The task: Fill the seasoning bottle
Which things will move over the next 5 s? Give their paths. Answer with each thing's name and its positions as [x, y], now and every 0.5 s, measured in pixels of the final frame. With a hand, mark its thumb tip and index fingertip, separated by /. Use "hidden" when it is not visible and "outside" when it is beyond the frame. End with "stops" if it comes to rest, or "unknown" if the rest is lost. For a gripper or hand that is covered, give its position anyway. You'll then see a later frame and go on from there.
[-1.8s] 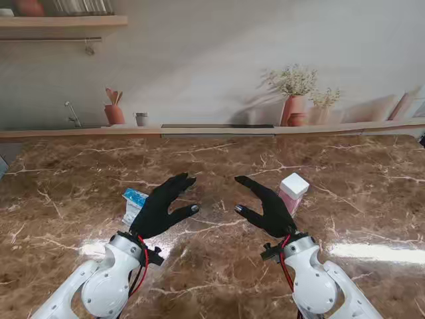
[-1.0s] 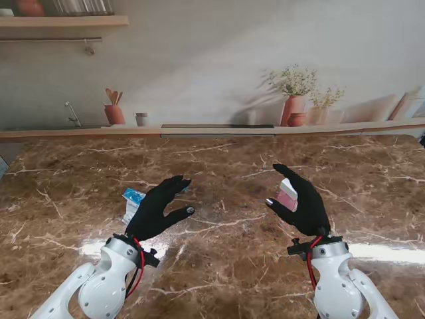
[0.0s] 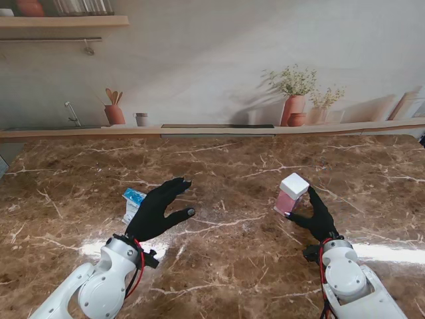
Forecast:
glass bottle of pink seasoning: [289, 201] [287, 200] [283, 200] [277, 200] [259, 200] [240, 201] [231, 204] [230, 207] stops
white square bottle cap: [294, 185] [293, 185] [289, 185] [282, 182] [258, 180] [235, 180] [226, 184] [224, 185] stops
left black-gloved robot hand: [194, 211]/[191, 182] [192, 214]/[189, 185] [191, 215]/[188, 186] [192, 216]/[190, 188] [194, 207]/[207, 181] [196, 194]/[227, 174] [203, 184]/[242, 178] [209, 192]/[241, 179] [208, 191]/[240, 176] [201, 183]/[239, 171] [194, 175]/[238, 165]
right black-gloved robot hand: [286, 214]/[309, 187] [278, 203]/[303, 186] [274, 202]/[297, 186] [265, 200]/[290, 187] [244, 201]/[268, 183] [224, 206]/[247, 180] [216, 211]/[239, 182] [215, 213]/[237, 183] stops

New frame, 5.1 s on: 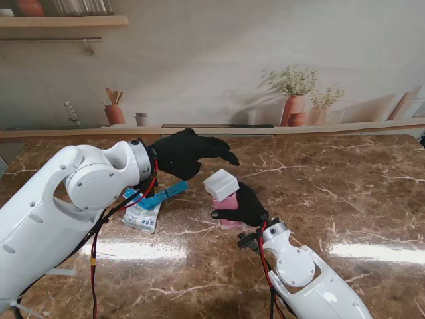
glass bottle of pink seasoning: [227, 208] [227, 208] [227, 209] [226, 209] [226, 208] [224, 207] [223, 206] [220, 203] [218, 200] [213, 201] [213, 201]
white square bottle cap: [221, 185] [221, 185] [221, 186] [221, 186] [221, 182] [219, 178] [211, 176] [193, 178] [174, 179] [169, 183] [167, 186]
left black-gloved robot hand: [193, 173]/[238, 164] [197, 179]/[237, 170] [201, 185]/[237, 176] [206, 192]/[236, 179] [214, 193]/[230, 172] [222, 192]/[222, 166] [219, 192]/[210, 163] [202, 194]/[190, 165] [185, 195]/[170, 166] [179, 198]/[165, 170] [178, 201]/[163, 172]
right black-gloved robot hand: [212, 214]/[234, 183] [212, 214]/[234, 184] [212, 215]/[233, 184] [211, 215]/[233, 184] [211, 215]/[232, 183] [210, 214]/[231, 182] [209, 213]/[226, 182] [208, 211]/[217, 184] [206, 210]/[208, 186] [203, 210]/[202, 186] [205, 210]/[203, 181]

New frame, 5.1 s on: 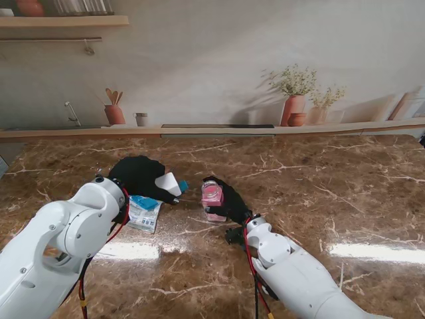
white square bottle cap: [167, 186] [164, 188] [155, 193] [131, 219] [120, 255] [122, 274] [120, 274] [118, 274] stops
left black-gloved robot hand: [177, 202]/[163, 173] [175, 204]/[160, 175] [166, 209]/[152, 180] [142, 235]/[126, 204] [131, 272]/[116, 240] [132, 291]/[119, 259] [129, 292]/[117, 260] [127, 288]/[114, 257] [129, 286]/[115, 256] [131, 261]/[116, 232] [129, 225]/[111, 199]
right black-gloved robot hand: [206, 209]/[204, 179] [212, 204]/[214, 171] [218, 199]/[224, 163] [226, 194]/[234, 158] [230, 192]/[239, 157] [229, 192]/[238, 157] [229, 192]/[237, 158] [229, 192]/[238, 158] [229, 191]/[238, 158] [230, 191]/[237, 159] [233, 191]/[241, 158]

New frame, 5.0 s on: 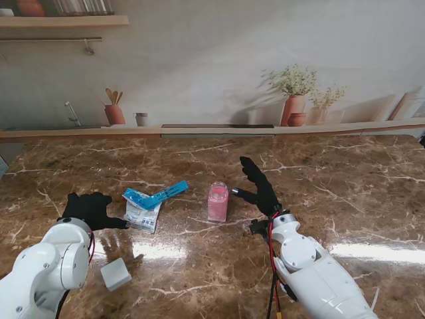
white and blue seasoning packet: [142, 211] [142, 211] [142, 210] [143, 209] [147, 207] [148, 206] [147, 203] [141, 200] [137, 197] [134, 185] [141, 178]
blue plastic clip: [165, 195] [165, 195] [166, 195] [171, 197] [175, 197] [178, 198] [177, 197] [170, 195] [166, 192] [165, 181] [177, 180]
left black-gloved robot hand: [129, 225]/[111, 199] [139, 215]/[120, 191] [144, 213]/[126, 198] [151, 211]/[130, 193] [158, 209]/[136, 189] [161, 216]/[140, 191] [158, 211]/[140, 187] [151, 207]/[133, 188] [147, 203]/[127, 187] [147, 192]/[123, 174] [155, 188]/[130, 167]
right black-gloved robot hand: [233, 191]/[241, 158] [235, 190]/[243, 157] [236, 189]/[243, 156] [236, 189]/[242, 156] [237, 187]/[244, 156] [238, 186]/[244, 156] [238, 185]/[244, 156] [238, 185]/[243, 157] [238, 188]/[242, 158] [240, 181]/[243, 148] [235, 181]/[241, 137]

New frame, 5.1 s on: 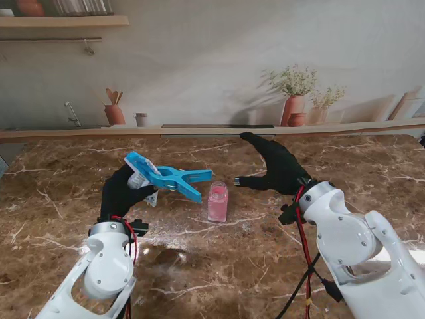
white and blue seasoning packet: [142, 177] [174, 179] [195, 179] [201, 179] [200, 181] [202, 182] [212, 184] [216, 185] [215, 185] [212, 180] [211, 180]
blue plastic clip: [179, 181] [212, 186] [231, 187] [235, 185] [234, 183] [237, 178] [246, 175] [251, 173] [251, 172] [257, 166] [286, 162]
left black-gloved robot hand: [157, 188]/[131, 166] [188, 190]/[163, 167] [207, 191]/[183, 166] [209, 189]/[189, 165] [207, 189]/[186, 167] [208, 188]/[190, 164] [217, 194]/[198, 172] [224, 197]/[201, 177] [226, 197]/[200, 179] [218, 191]/[199, 174] [216, 192]/[193, 178]
right black-gloved robot hand: [234, 181]/[240, 135] [232, 195]/[236, 147] [226, 208]/[232, 157] [238, 214]/[237, 166] [242, 203]/[238, 166] [244, 195]/[242, 160] [252, 191]/[251, 155] [257, 190]/[255, 152] [258, 189]/[256, 150] [264, 183]/[264, 146] [289, 176]/[296, 146]

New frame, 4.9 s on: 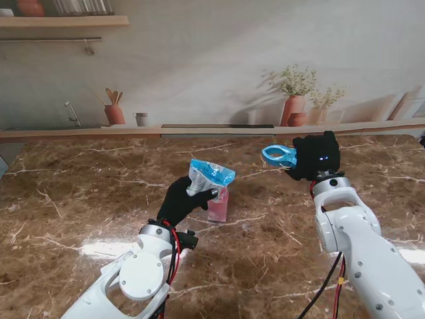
white and blue seasoning packet: [211, 180] [211, 182] [209, 182] [215, 180] [220, 178] [223, 178] [225, 183] [229, 176] [232, 169] [229, 167] [228, 165]
blue plastic clip: [284, 157] [298, 187] [303, 194] [307, 198] stops
left black-gloved robot hand: [216, 192]/[193, 177] [216, 194]/[191, 180] [215, 195]/[190, 181] [221, 193]/[197, 177] [227, 191]/[203, 175] [232, 192]/[207, 175] [236, 197]/[210, 178] [238, 198]/[213, 179] [239, 199]/[215, 181] [238, 196]/[216, 183] [236, 189]/[211, 181]
right black-gloved robot hand: [287, 171]/[294, 141] [298, 200]/[307, 175] [300, 207]/[309, 183] [272, 190]/[286, 156] [239, 197]/[253, 149] [224, 198]/[230, 155] [235, 186]/[225, 165] [239, 175]/[233, 156] [243, 165]/[240, 147] [240, 163]/[238, 146] [240, 167]/[242, 147]

